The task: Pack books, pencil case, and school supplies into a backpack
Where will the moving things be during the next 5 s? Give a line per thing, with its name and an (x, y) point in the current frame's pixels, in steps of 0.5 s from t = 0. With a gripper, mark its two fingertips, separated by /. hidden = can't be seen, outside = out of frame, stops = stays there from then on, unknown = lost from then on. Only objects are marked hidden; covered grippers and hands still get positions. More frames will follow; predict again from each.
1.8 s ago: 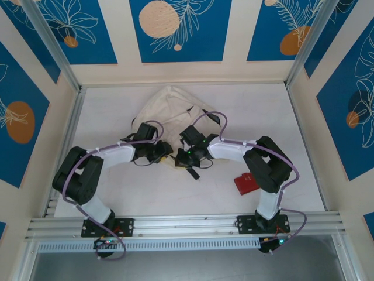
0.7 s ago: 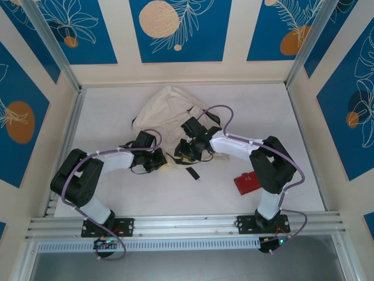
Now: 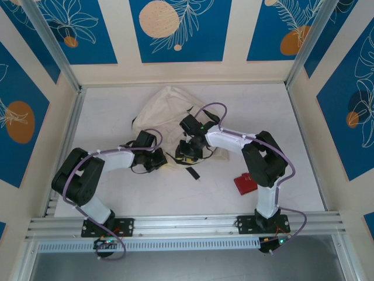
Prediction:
robot's left gripper: (165, 161)/(166, 161) (166, 161)/(166, 161) (165, 161)/(166, 161) (163, 159)/(165, 158) (163, 153)/(169, 148) (167, 150)/(167, 150) (165, 151)/(165, 151) (159, 147)/(159, 147) (161, 146)/(169, 139) (167, 148)/(167, 147) (160, 152)/(160, 152)
robot's right gripper: (181, 155)/(189, 157) (180, 157)/(187, 158) (183, 159)/(184, 159) (185, 151)/(185, 151) (183, 154)/(183, 154) (182, 156)/(183, 156) (191, 156)/(192, 156) (205, 149)/(206, 149) (181, 145)/(181, 145) (174, 147)/(174, 147) (187, 154)/(187, 154)

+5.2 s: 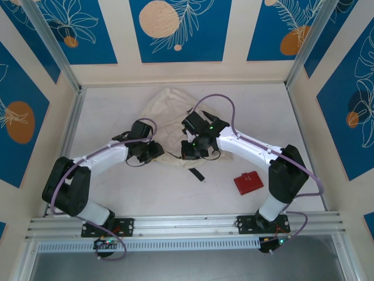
cream fabric backpack: (179, 129) (179, 129) (178, 129) (178, 129) (177, 128) (173, 128) (170, 128) stops
robot's left gripper: (155, 154)/(161, 151) (157, 165)/(165, 156) (159, 160)/(164, 153) (161, 155)/(161, 155) (160, 152)/(160, 152) (149, 148)/(149, 148) (137, 148)/(145, 142) (149, 155)/(157, 149) (153, 154)/(157, 151) (154, 157)/(154, 157) (154, 156)/(154, 156)
robot's right gripper: (187, 154)/(188, 154) (184, 154)/(185, 154) (184, 154)/(184, 154) (187, 155)/(187, 155) (197, 147)/(198, 147) (180, 148)/(180, 148) (166, 146)/(167, 146) (166, 150)/(167, 150) (166, 151)/(167, 151) (168, 150)/(168, 150) (173, 150)/(174, 150)

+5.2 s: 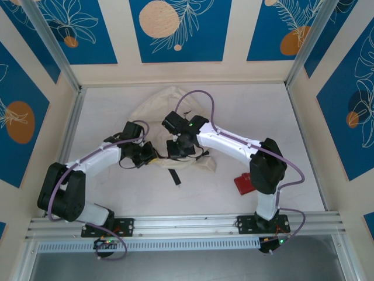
robot's left gripper: (154, 156)/(154, 156) (148, 156)/(148, 156) (146, 155)/(146, 155) (147, 155)/(147, 155) (147, 155)/(147, 155) (151, 154)/(151, 154) (148, 159)/(155, 154) (154, 162)/(160, 158) (158, 161)/(158, 161) stops
robot's right gripper: (178, 152)/(178, 152) (189, 139)/(201, 143) (199, 138)/(211, 145) (204, 144)/(209, 147) (203, 123)/(204, 124) (206, 124)/(212, 125) (196, 129)/(208, 131) (178, 153)/(186, 154) (168, 150)/(174, 152) (164, 158)/(169, 160) (164, 158)/(165, 159)

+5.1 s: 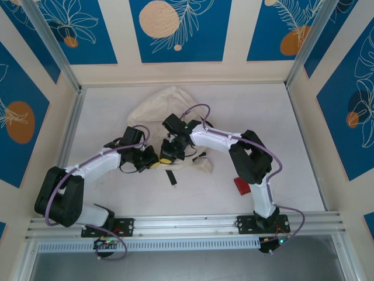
robot's left gripper: (158, 160)/(158, 160) (157, 159)/(158, 159) (156, 160)/(156, 160) (155, 160)/(155, 159) (156, 157)/(157, 157) (157, 157)/(157, 157) (157, 156)/(157, 156) (158, 155)/(158, 155) (160, 154)/(160, 154) (149, 149)/(153, 146) (143, 158)/(151, 151)
robot's right gripper: (164, 158)/(165, 158) (165, 158)/(166, 158) (171, 158)/(171, 158) (180, 158)/(181, 158) (167, 152)/(174, 155) (163, 154)/(167, 157) (167, 155)/(167, 155) (173, 153)/(173, 153) (177, 150)/(178, 150) (167, 140)/(167, 140) (154, 131)/(154, 131)

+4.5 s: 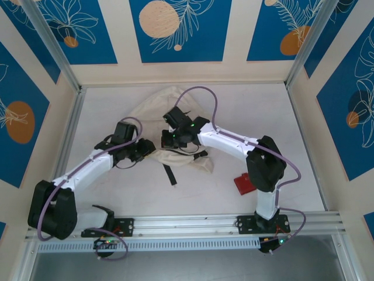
cream fabric backpack: (170, 126) (168, 125) (168, 126) (168, 127) (168, 128) (168, 128) (169, 128) (169, 129) (169, 128) (165, 128) (157, 130)
robot's left gripper: (149, 149)/(153, 146) (143, 159)/(151, 151) (144, 156)/(151, 150) (151, 159)/(156, 154) (142, 160)/(147, 156) (145, 151)/(153, 144) (150, 151)/(150, 151) (150, 151)/(150, 151) (149, 150)/(149, 150) (140, 148)/(140, 148) (119, 152)/(130, 143)
robot's right gripper: (167, 140)/(167, 140) (153, 131)/(154, 131) (161, 138)/(162, 138) (161, 132)/(161, 132) (167, 146)/(168, 146) (161, 152)/(162, 152) (162, 155)/(162, 154) (175, 153)/(176, 153) (190, 146)/(190, 146) (200, 141)/(201, 141) (162, 146)/(162, 146)

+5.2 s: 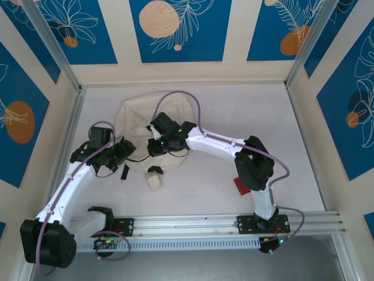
cream fabric backpack: (154, 131) (153, 131) (153, 131) (150, 132) (146, 132) (144, 132) (143, 132) (142, 132) (145, 133) (160, 138) (178, 146)
robot's left gripper: (120, 158)/(130, 147) (128, 159)/(136, 146) (131, 154)/(131, 154) (130, 156)/(131, 155) (116, 154)/(121, 150) (112, 163)/(123, 151) (123, 161)/(124, 159) (124, 161)/(124, 161) (125, 161)/(125, 160) (117, 157)/(129, 148) (119, 151)/(133, 142)
robot's right gripper: (152, 148)/(152, 148) (150, 149)/(150, 149) (163, 147)/(163, 147) (190, 141)/(191, 141) (175, 144)/(175, 144) (142, 154)/(142, 154) (147, 157)/(147, 157) (164, 149)/(164, 149) (174, 140)/(175, 140) (206, 135)/(206, 135) (219, 135)/(231, 139)

